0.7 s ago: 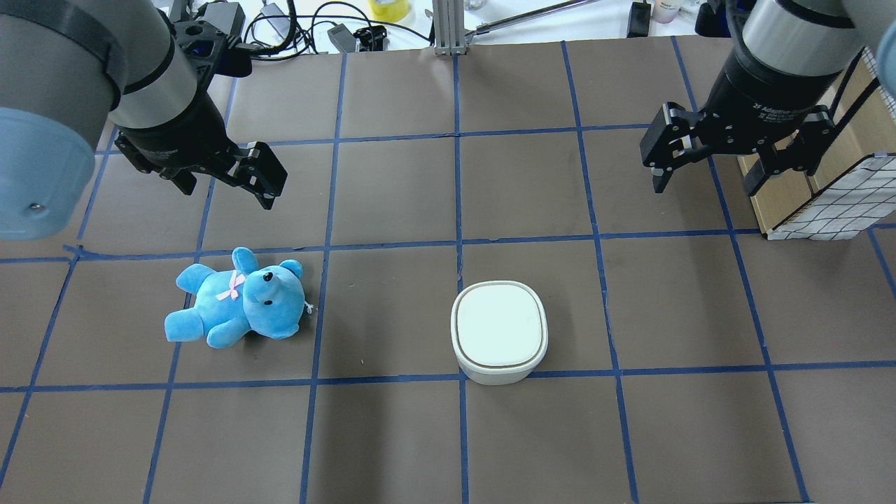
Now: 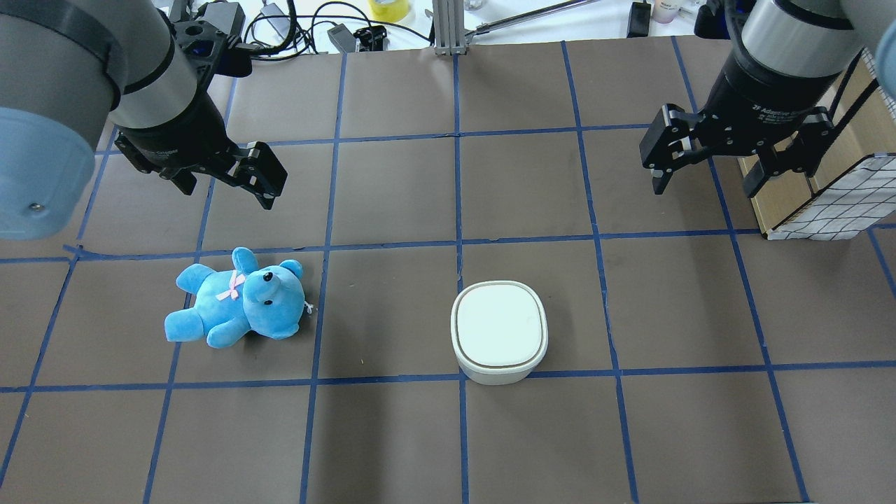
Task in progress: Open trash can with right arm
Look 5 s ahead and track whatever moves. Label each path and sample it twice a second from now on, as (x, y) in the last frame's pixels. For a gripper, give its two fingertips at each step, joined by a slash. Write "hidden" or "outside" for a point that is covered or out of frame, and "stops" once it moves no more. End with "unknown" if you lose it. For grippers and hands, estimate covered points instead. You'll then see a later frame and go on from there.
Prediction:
robot's right gripper: (659, 188)/(744, 191) (659, 188)/(744, 191) (660, 185)/(745, 188) (656, 175)/(741, 179) (653, 173)/(737, 178) (653, 176)/(737, 181) (651, 180)/(734, 184) (646, 181)/(730, 186) (605, 193)/(686, 201) (554, 223)/(623, 230) (547, 270)/(567, 272)

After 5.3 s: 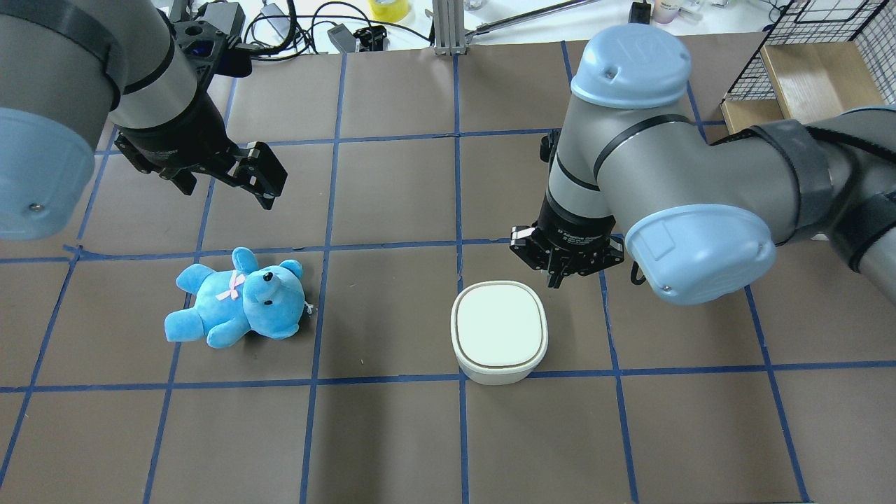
robot's right gripper: (549, 287)/(552, 288) (540, 309)/(540, 309) (537, 323)/(537, 323) (535, 333)/(535, 333) (534, 331)/(534, 331) (516, 279)/(543, 282) (519, 212)/(591, 219) (584, 179)/(661, 182) (624, 172)/(703, 171) (649, 171)/(731, 170) (654, 170)/(736, 169)

